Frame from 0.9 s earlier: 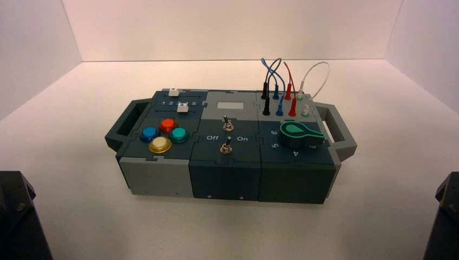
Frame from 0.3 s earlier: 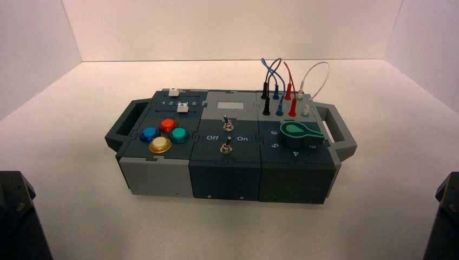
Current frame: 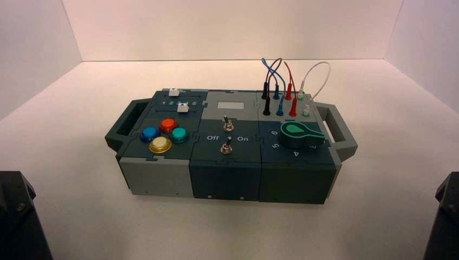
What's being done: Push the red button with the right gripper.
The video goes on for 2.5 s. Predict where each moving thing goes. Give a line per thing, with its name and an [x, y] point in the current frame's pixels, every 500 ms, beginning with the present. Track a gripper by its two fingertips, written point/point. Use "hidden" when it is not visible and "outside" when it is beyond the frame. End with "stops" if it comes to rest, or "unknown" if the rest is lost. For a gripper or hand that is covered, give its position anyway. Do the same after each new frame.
left gripper: outside [70, 32]/[75, 29] [69, 34]/[74, 32] [68, 39]/[73, 36] [70, 41]/[75, 38] [72, 42]/[77, 39]
right gripper: outside [262, 11]/[265, 14] [233, 41]/[236, 43] [185, 90]/[189, 92] [172, 111]/[175, 112] [168, 122]/[171, 123]

